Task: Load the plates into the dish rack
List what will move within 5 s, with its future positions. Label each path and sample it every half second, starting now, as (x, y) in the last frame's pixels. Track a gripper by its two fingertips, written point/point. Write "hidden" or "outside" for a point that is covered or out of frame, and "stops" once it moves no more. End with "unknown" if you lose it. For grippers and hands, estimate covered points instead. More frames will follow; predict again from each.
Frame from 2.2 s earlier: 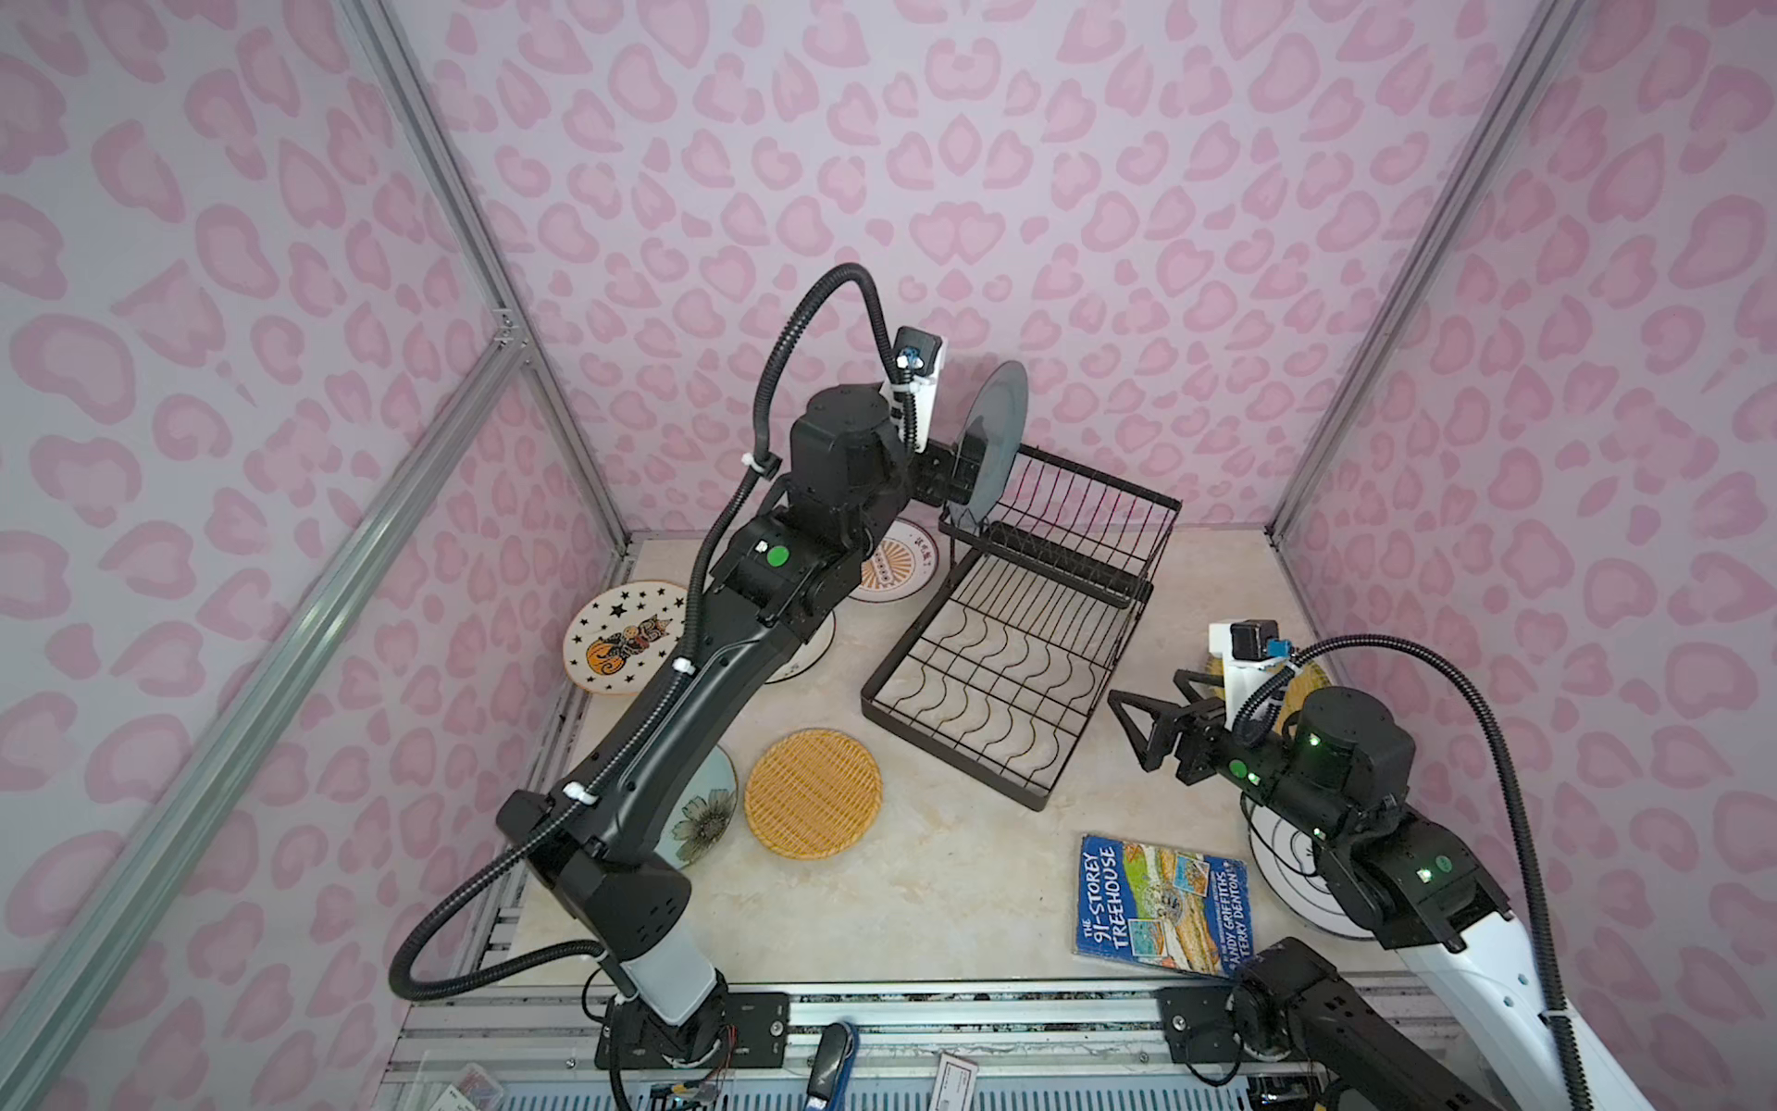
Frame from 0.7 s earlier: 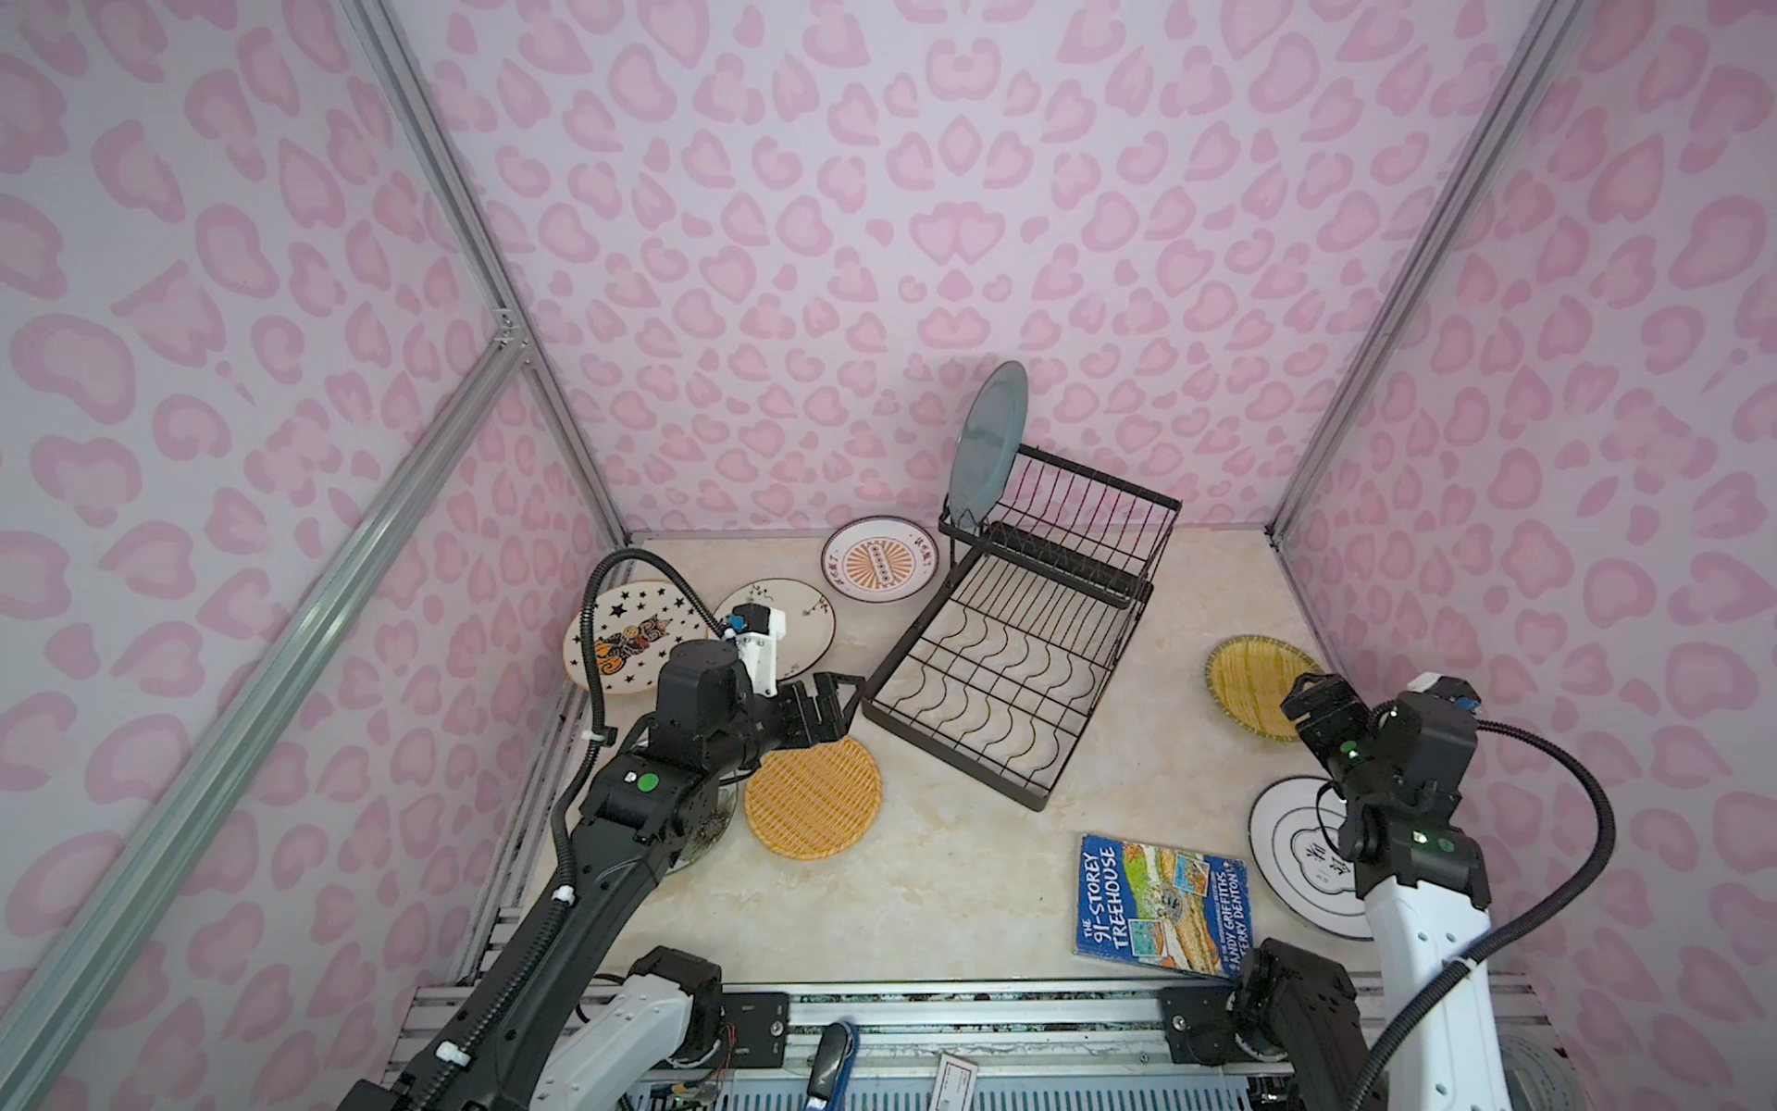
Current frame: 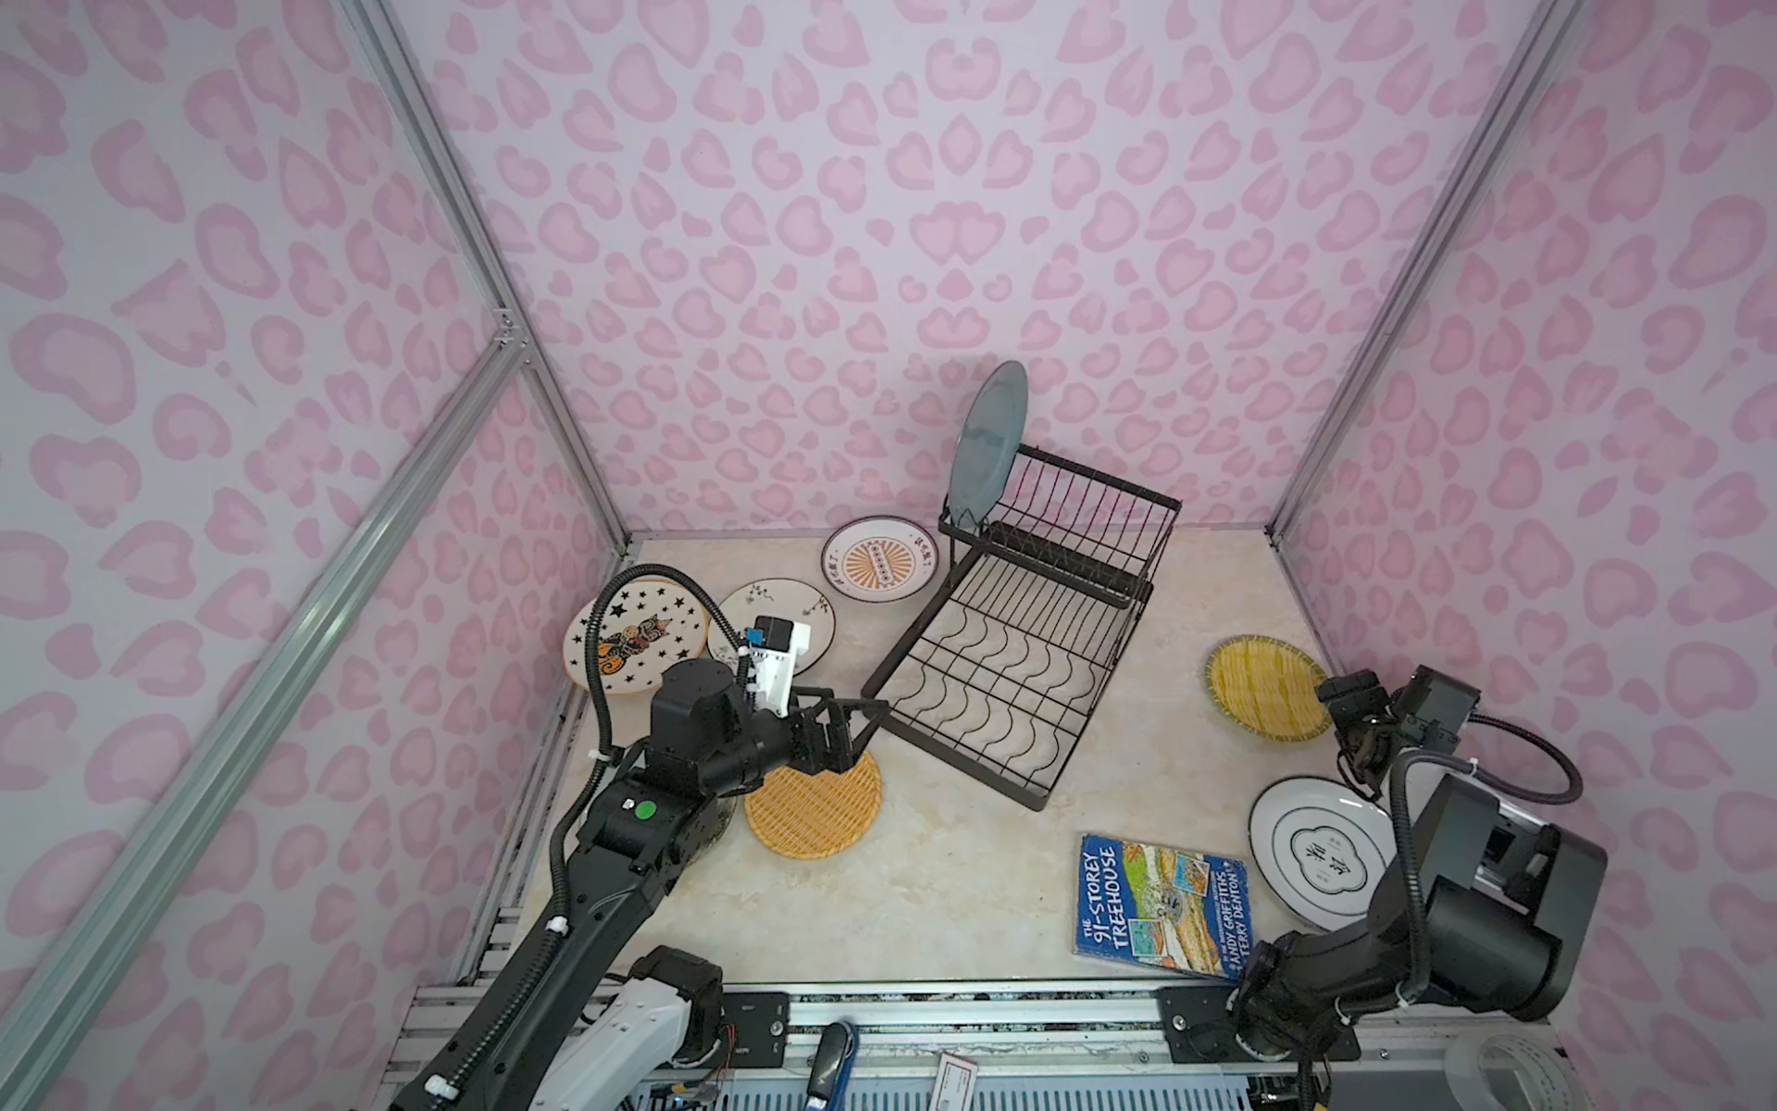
yellow woven plate: (1269, 686) (1263, 682) (1249, 675) (1272, 635) (1302, 580) (1316, 447) (1134, 488) (1044, 572) (1037, 583) (1024, 581) (991, 541)
robot's left gripper: (833, 694)/(886, 706) (852, 699)/(897, 725) (851, 697)/(895, 727) (843, 692)/(890, 724) (841, 692)/(888, 722) (833, 688)/(883, 717) (849, 648)/(896, 663) (923, 587)/(956, 580) (954, 577)/(971, 566) (970, 574)/(973, 571) (896, 539)/(901, 537)
robot's right gripper: (1331, 684)/(1357, 740) (1302, 682)/(1321, 729) (1288, 690)/(1293, 710) (1289, 692)/(1289, 695) (1347, 625)/(1346, 628) (1374, 488)/(1373, 490) (1203, 503)/(1202, 506) (1104, 584)/(1105, 586) (1101, 591)/(1101, 593) (1097, 587)/(1097, 590) (1133, 549)/(1157, 568)

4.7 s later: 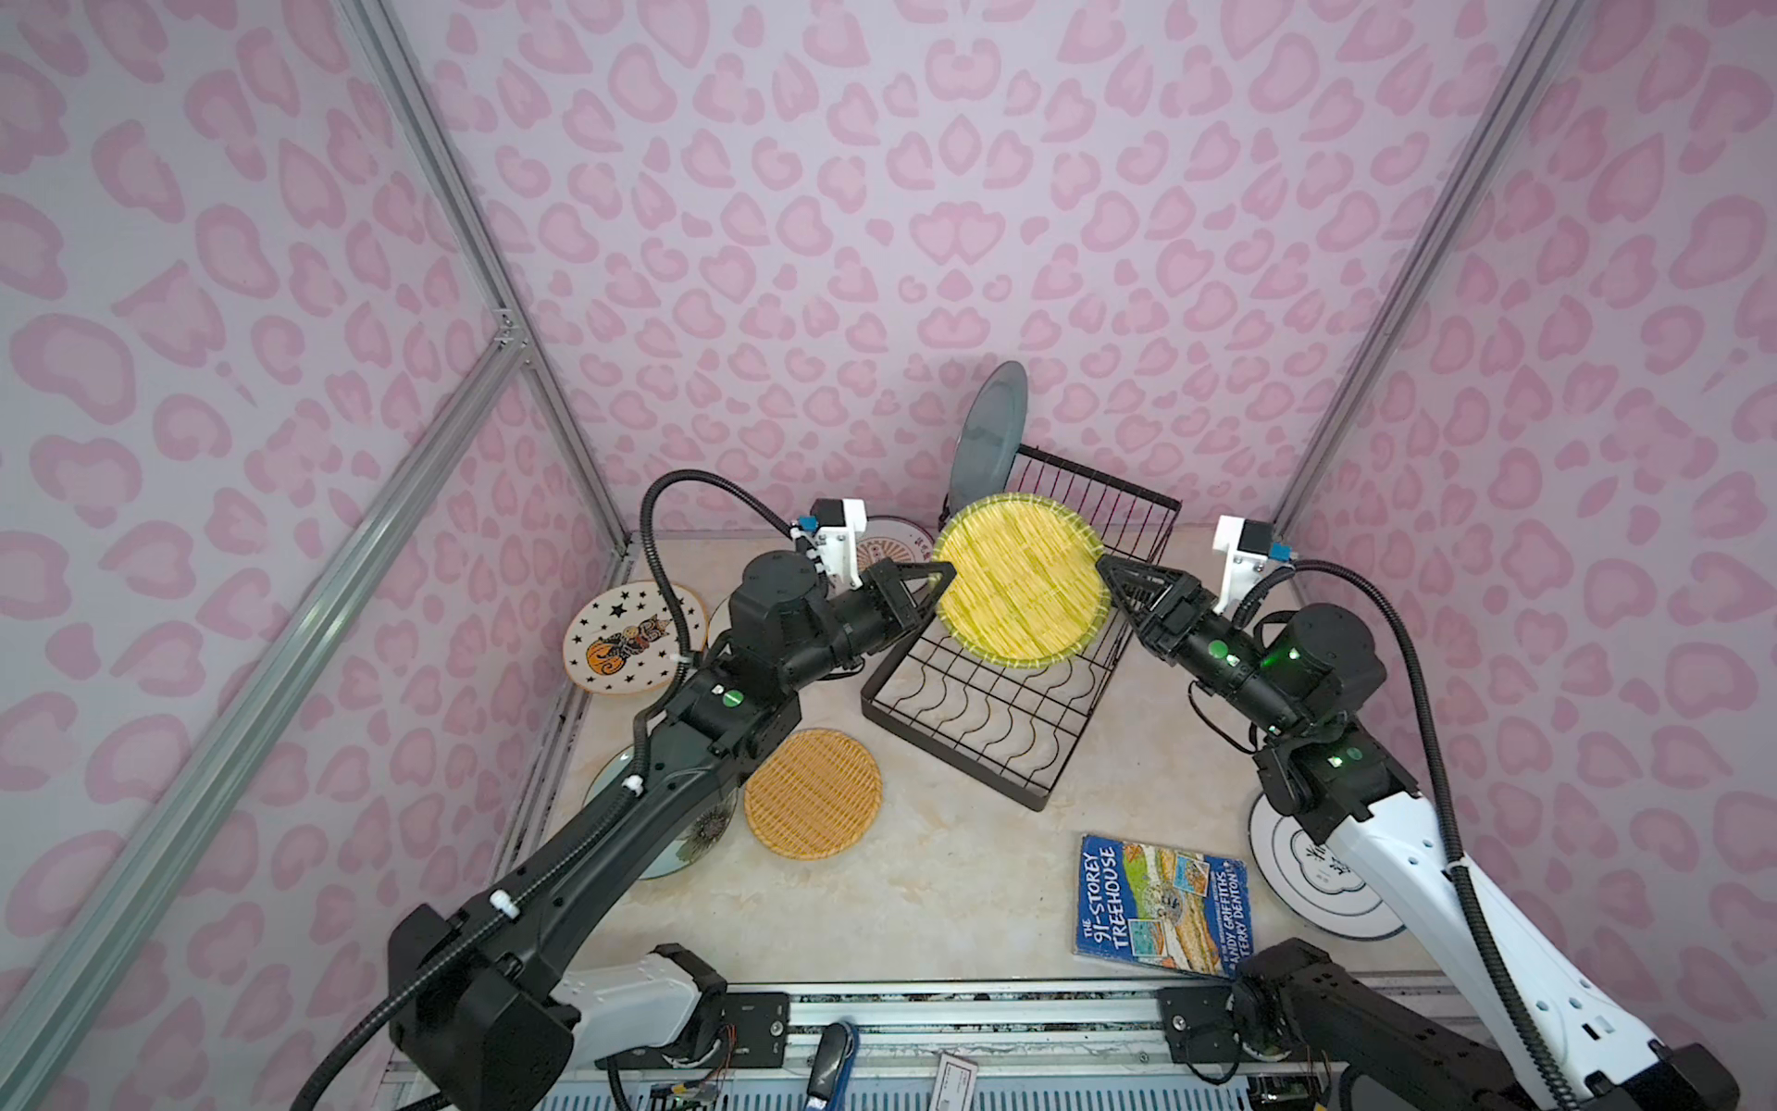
yellow woven plate: (1019, 580) (972, 514) (1002, 464) (1031, 445) (1017, 451) (1019, 459) (1016, 467) hidden hidden hidden hidden
robot's left gripper: (950, 571)/(953, 568) (903, 509)/(909, 508) (963, 447)/(971, 449) (999, 421)/(1006, 424) (986, 422)/(992, 425) (992, 433)/(999, 436) (995, 443)/(1000, 447) stops
robot's right gripper: (1101, 559)/(1110, 576) (1124, 569)/(1161, 590) (1125, 613)/(1172, 629) (1119, 643)/(1163, 656) (1113, 650)/(1156, 663) (1110, 654)/(1152, 667) (1109, 659)/(1152, 672) (1107, 664)/(1149, 677) (1112, 666)/(1154, 680) stops

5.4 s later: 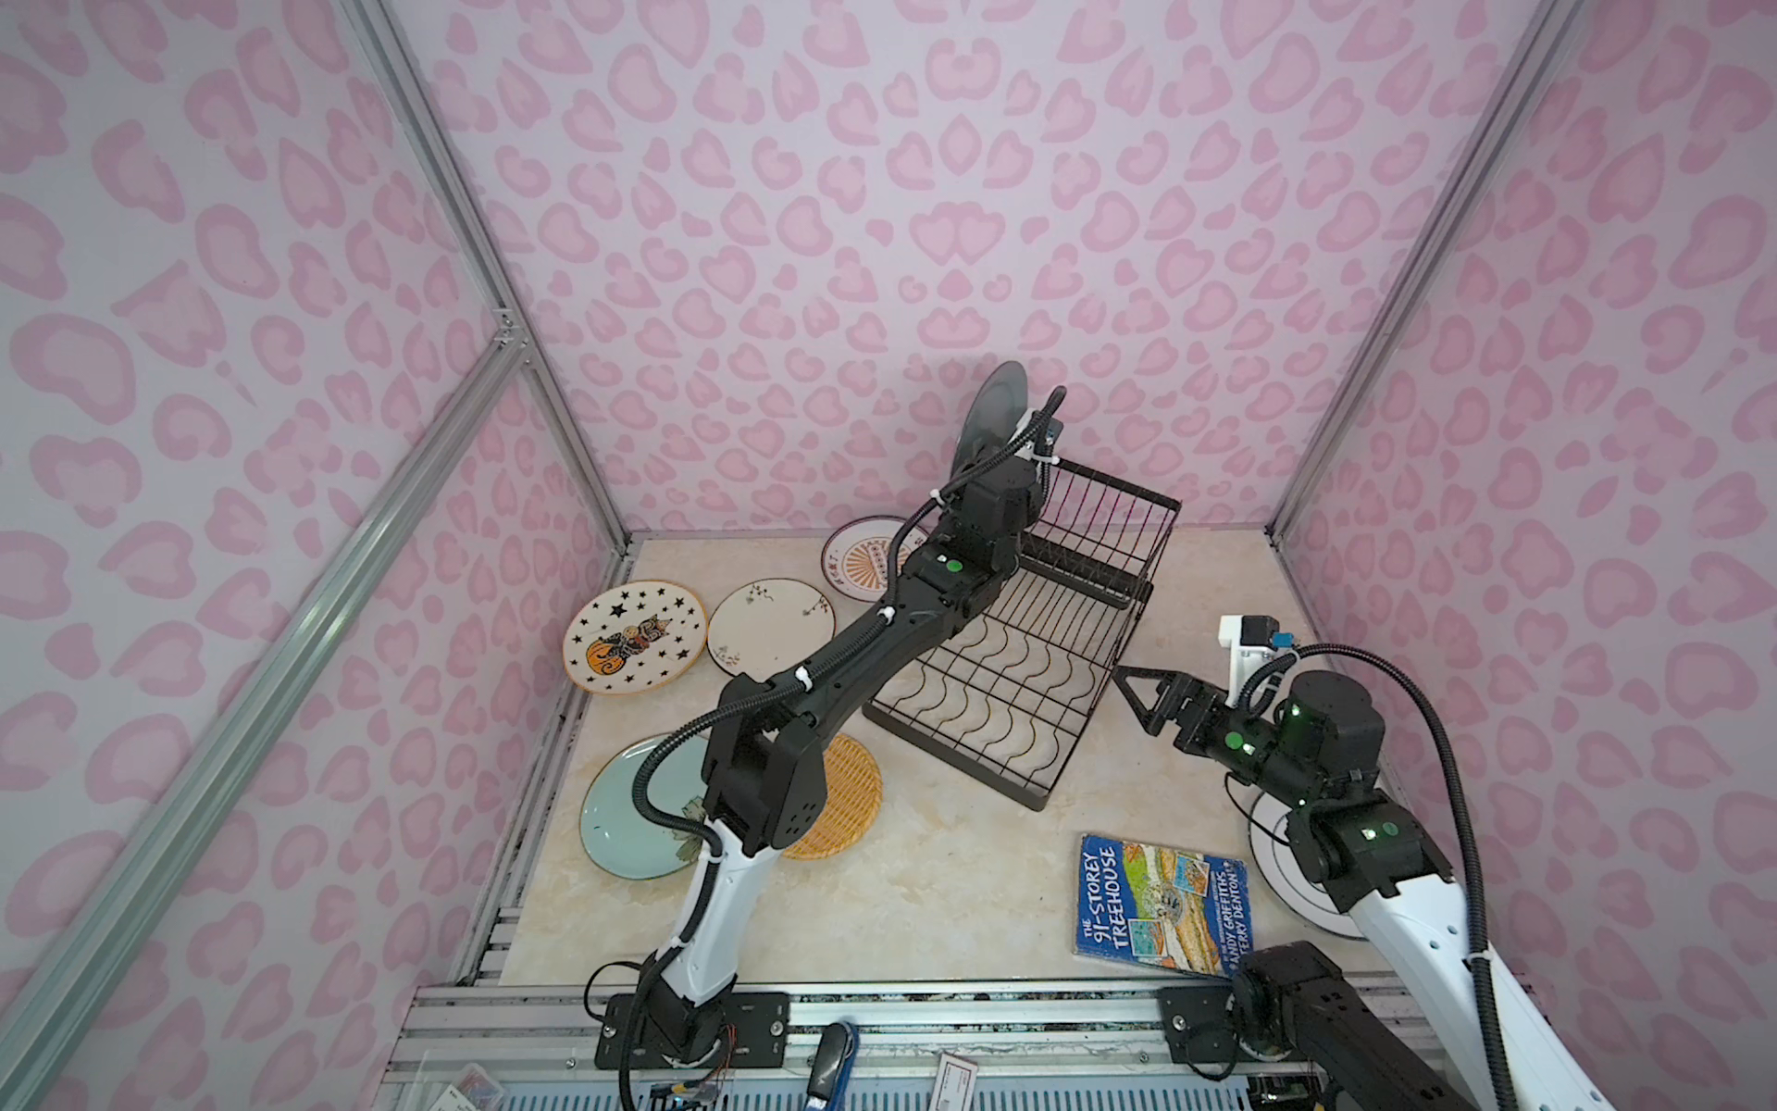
robot's left gripper: (986, 446)/(1007, 456) (975, 446)/(1008, 462) (966, 439)/(1002, 455) (963, 438)/(1006, 455) (960, 440)/(1015, 463) (962, 434)/(1017, 453) (929, 396)/(999, 411) (930, 400)/(1009, 424) (1013, 475)/(1054, 486) (1002, 452)/(1039, 455) (1011, 451)/(1025, 452)

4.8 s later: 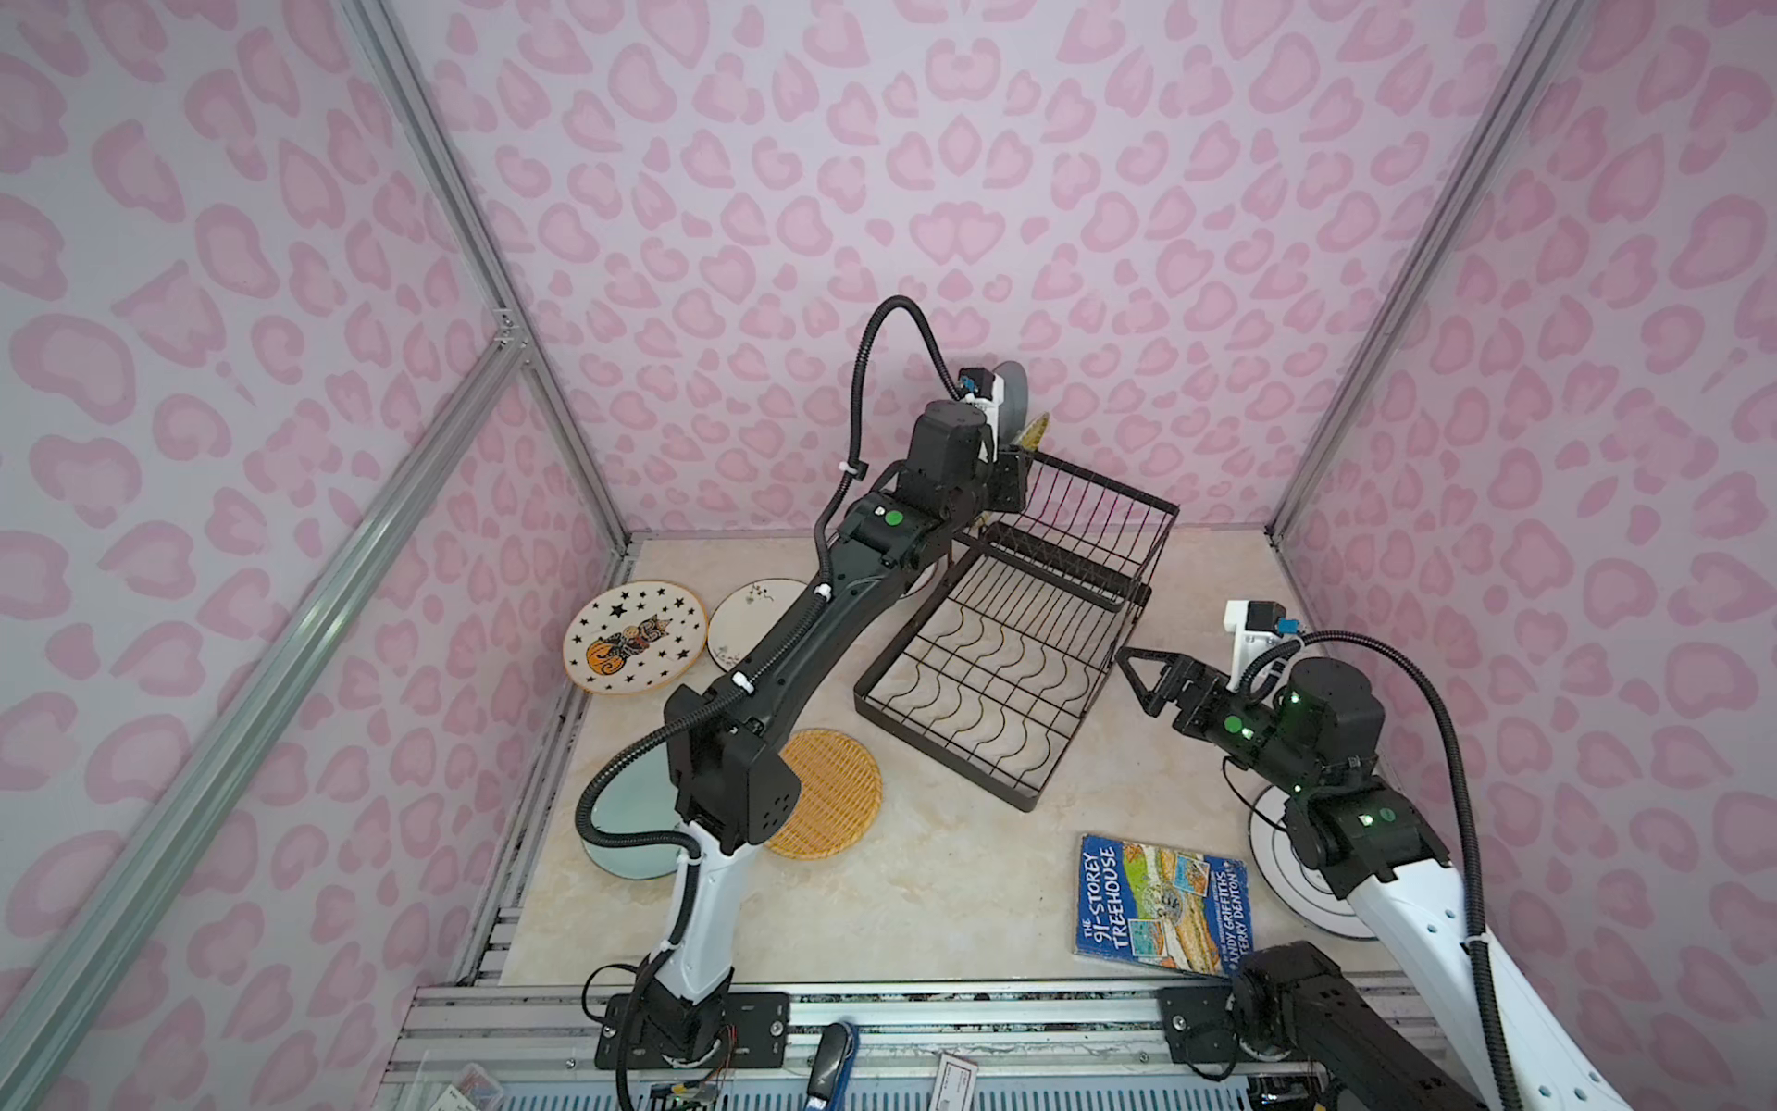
robot's left gripper: (1002, 451)/(1032, 453) (1021, 440)/(1026, 440) (1034, 469)/(1036, 469) (1016, 460)/(1018, 460) (1004, 455)/(1006, 455) (1006, 454)/(1009, 455) (1031, 432)/(1034, 432) (982, 504)/(998, 508) (884, 599)/(946, 615) (875, 632)/(941, 651) (877, 638)/(942, 657)
robot's right gripper: (1120, 651)/(1161, 668) (1118, 657)/(1160, 674) (1119, 660)/(1161, 677) (1119, 662)/(1161, 678) (1116, 663)/(1159, 679) (1116, 662)/(1158, 678) (1120, 645)/(1163, 660) (1190, 630)/(1242, 661) (1297, 748)/(1339, 822) (1367, 841)/(1391, 929) (1356, 862)/(1376, 948)

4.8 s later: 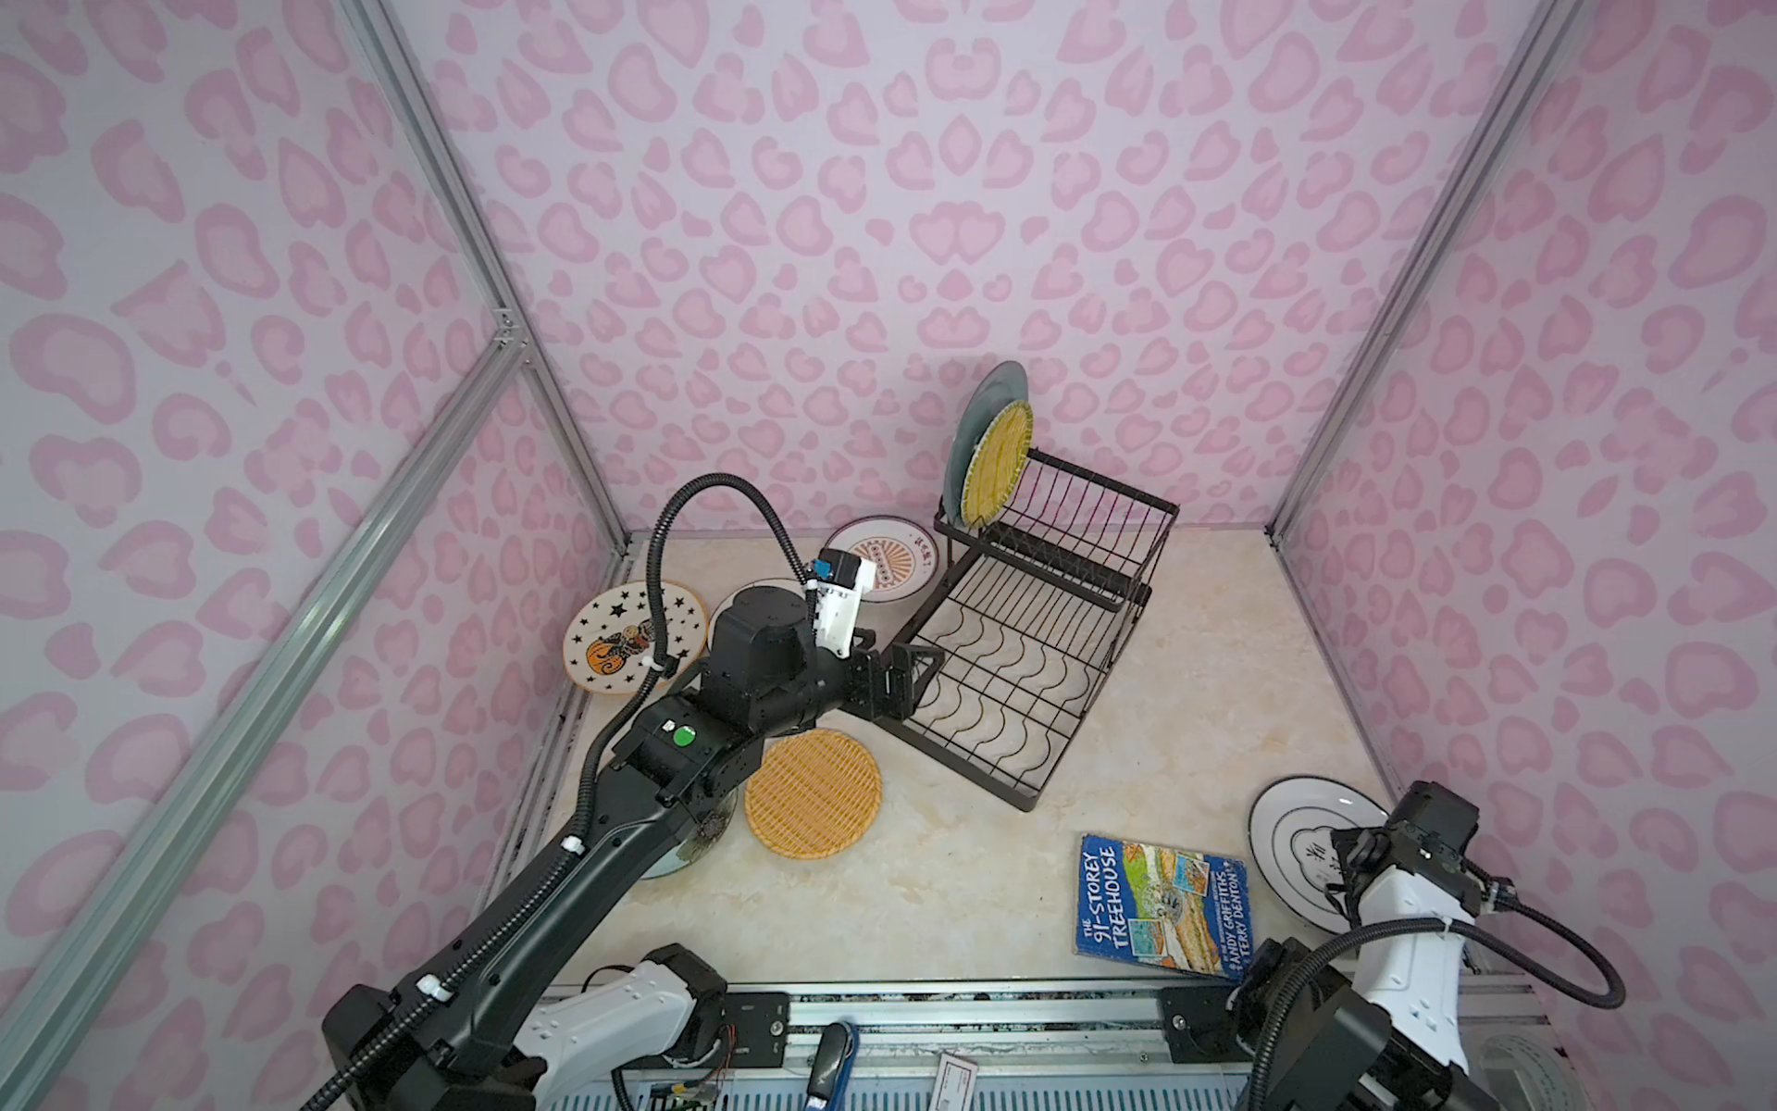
white plate with dark rim: (1330, 855) (1314, 818) (1282, 755) (1265, 728) (1252, 711) (1245, 706) (1239, 693) (1216, 686) (1170, 712) (1120, 713) (1089, 699)
robot's left gripper: (877, 636)/(942, 655) (877, 637)/(942, 656) (875, 637)/(940, 656) (876, 654)/(939, 669) (903, 668)/(956, 681) (897, 661)/(950, 675) (892, 659)/(945, 670) (923, 677)/(968, 679) (961, 709)/(1005, 707) (988, 705)/(1026, 695) (1009, 691)/(1035, 680)
robot's right gripper: (1362, 863)/(1384, 950) (1329, 831)/(1355, 913) (1282, 759)/(1307, 820) (1284, 757)/(1292, 790) (1276, 747)/(1280, 774) (1268, 764)/(1268, 767) (1267, 750)/(1267, 752) (1249, 740)/(1249, 742) (1203, 772)/(1203, 775) (1163, 753)/(1163, 756) (1139, 735)/(1140, 737)

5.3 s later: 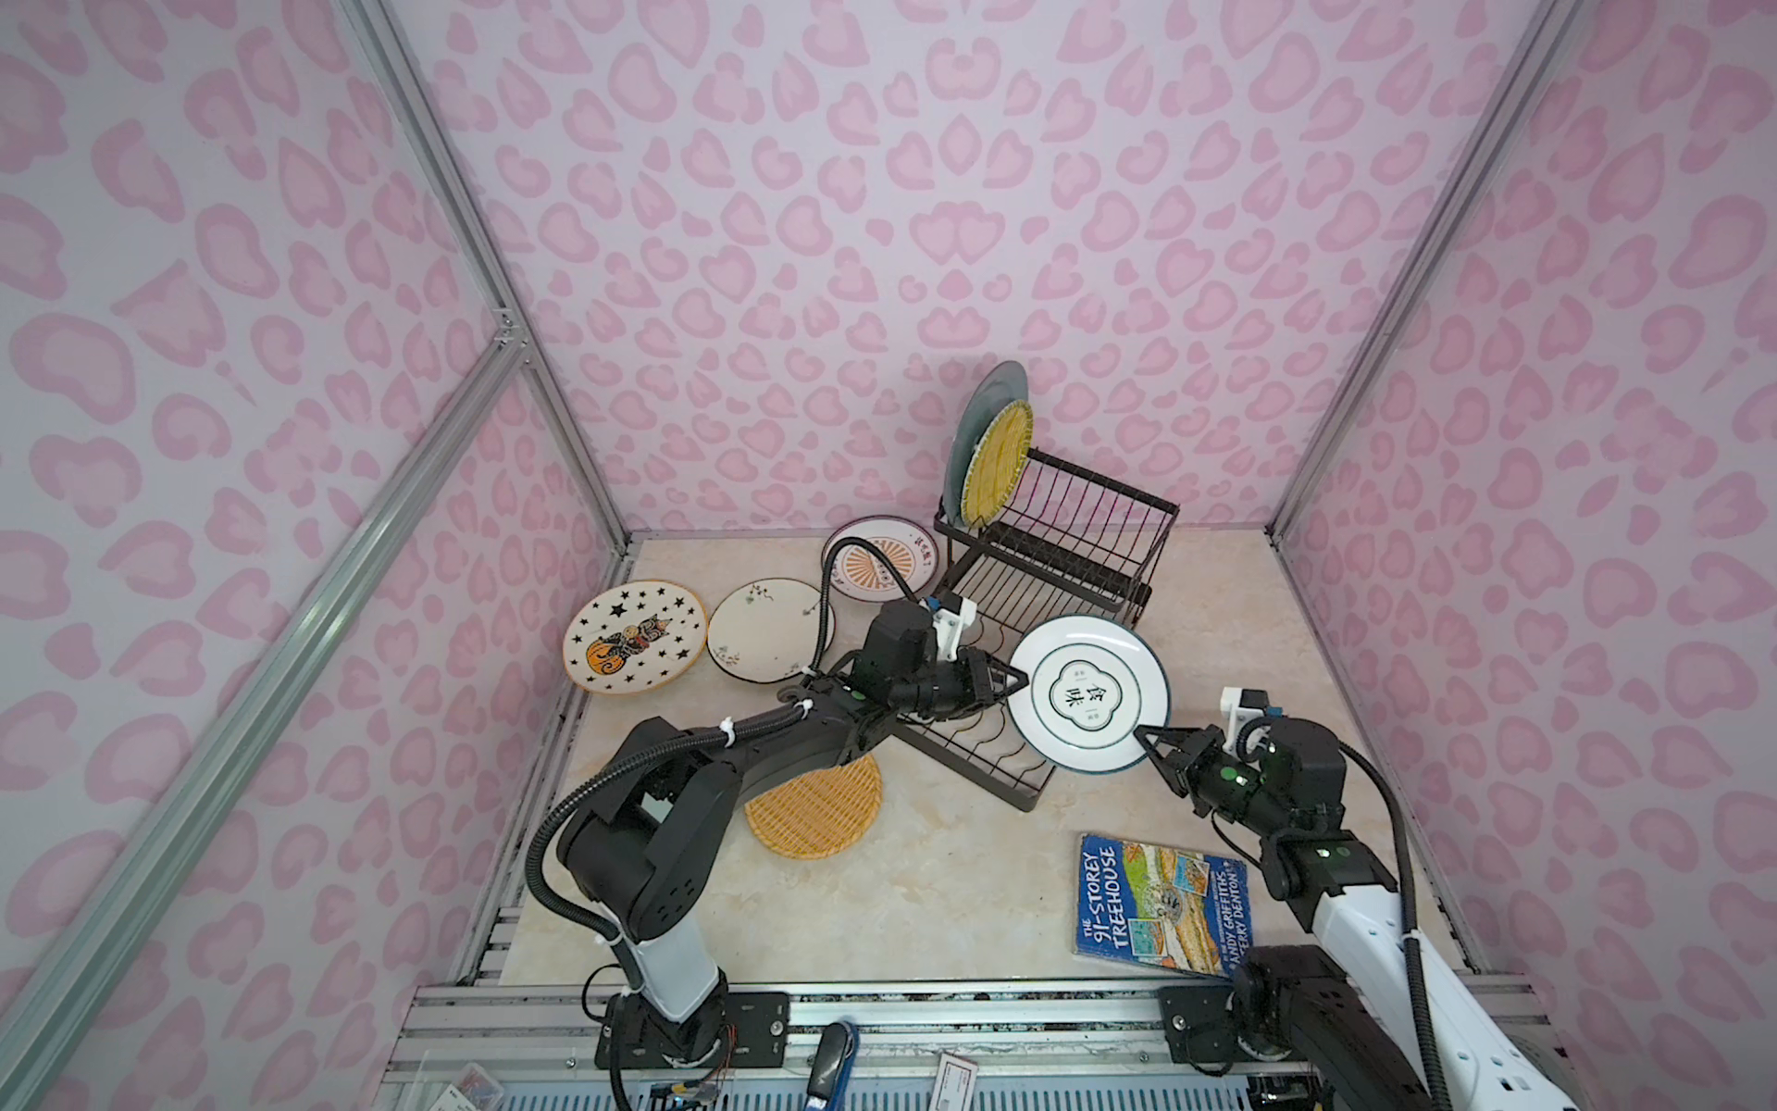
white plate with dark rim: (1086, 694) (1054, 682) (1022, 669) (908, 580) (922, 469) (980, 451) (1029, 439) (1030, 450) stops
robot's left gripper: (1018, 686)/(1030, 681) (1013, 677)/(1017, 676) (951, 666)/(955, 665) (834, 595)/(840, 595) (862, 478)/(869, 478) (953, 421)/(960, 423) (984, 425)/(990, 428) (990, 438)/(995, 440) (992, 437)/(997, 440) (992, 445)/(997, 448) (990, 423)/(996, 425)
robot's right gripper: (1136, 731)/(1137, 733) (1131, 716)/(1132, 717) (1102, 679)/(1118, 702) (1065, 682)/(1086, 703) (1048, 689)/(1076, 705) (1050, 702)/(1080, 715) (1060, 703)/(1089, 709) (1083, 691)/(1110, 682) stops

